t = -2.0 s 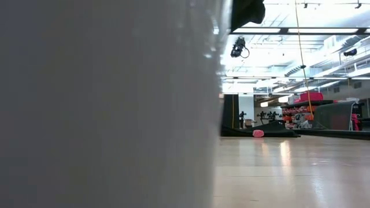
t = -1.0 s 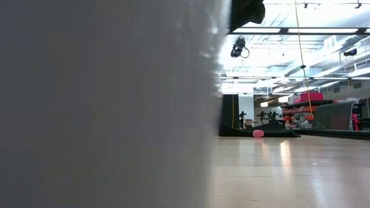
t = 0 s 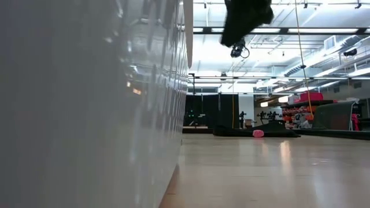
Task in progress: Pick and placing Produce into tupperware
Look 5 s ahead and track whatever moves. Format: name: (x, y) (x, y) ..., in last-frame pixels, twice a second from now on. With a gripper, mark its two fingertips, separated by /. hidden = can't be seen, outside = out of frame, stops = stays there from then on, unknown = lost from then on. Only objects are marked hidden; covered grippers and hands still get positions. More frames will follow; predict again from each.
small pink plush produce: (258, 133) (258, 133) (258, 133) (257, 133) (257, 132) (258, 130) (253, 113) (229, 35) hidden hidden hidden
black robot gripper: (229, 47)/(221, 44) (240, 70)/(232, 70) (249, 97)/(241, 98) (259, 126)/(250, 127) (261, 132)/(252, 132) (261, 132)/(252, 131) (256, 116)/(248, 114) (230, 39)/(223, 33) outside outside outside

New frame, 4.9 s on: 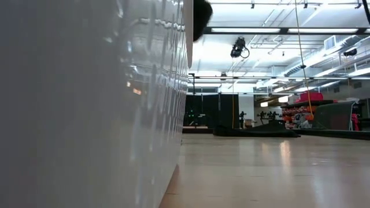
black robot gripper: outside (147, 52)/(139, 49) outside (107, 136)/(87, 133) (109, 134)/(85, 131) outside outside outside outside outside outside

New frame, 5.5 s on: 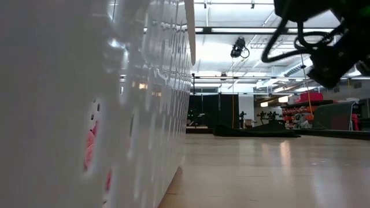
small pink plush produce: (94, 153) (94, 153) (94, 153) (94, 153) (94, 153) (94, 153) (98, 152) (105, 151) (105, 151) hidden hidden
purple plush produce: hidden hidden hidden hidden (216, 12) hidden (117, 37) (123, 81) (117, 96) (107, 118) (107, 118)
black robot gripper: outside outside outside outside outside outside outside (130, 77)/(109, 74) (131, 70)/(105, 65) (133, 62)/(101, 55) outside

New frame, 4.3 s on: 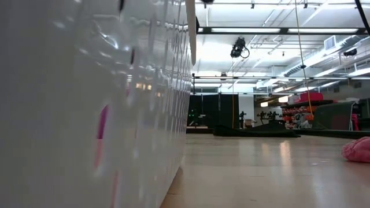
black robot gripper: (133, 62)/(101, 55) outside outside (123, 20)/(113, 17) (123, 18)/(113, 15) (123, 14)/(113, 12) (123, 5)/(113, 3) (123, 5)/(113, 3) (123, 5)/(113, 3) (150, 18)/(140, 15) (171, 26)/(162, 22)

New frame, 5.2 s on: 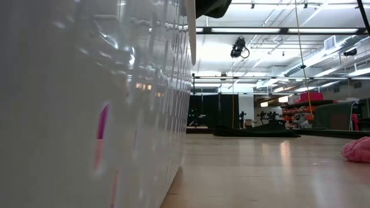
black robot gripper: (173, 26)/(165, 22) (173, 26)/(165, 22) (168, 14)/(159, 10) (176, 46)/(165, 42) (177, 76)/(165, 72) (179, 106)/(165, 102) (175, 113)/(161, 110) (180, 129)/(166, 126) (182, 138)/(169, 135) stops

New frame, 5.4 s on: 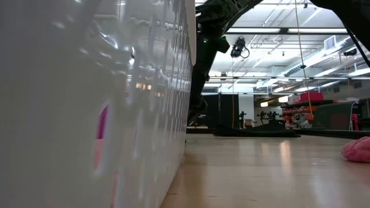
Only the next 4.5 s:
red plush produce: hidden (182, 139) (182, 139) (182, 139) (182, 138) (182, 136) hidden (207, 5) (176, 5) (137, 6)
black robot gripper: (180, 138)/(172, 136) (182, 131)/(170, 129) (185, 127)/(171, 125) (185, 130)/(173, 128) (185, 135)/(175, 133) (184, 137)/(176, 135) outside outside outside outside

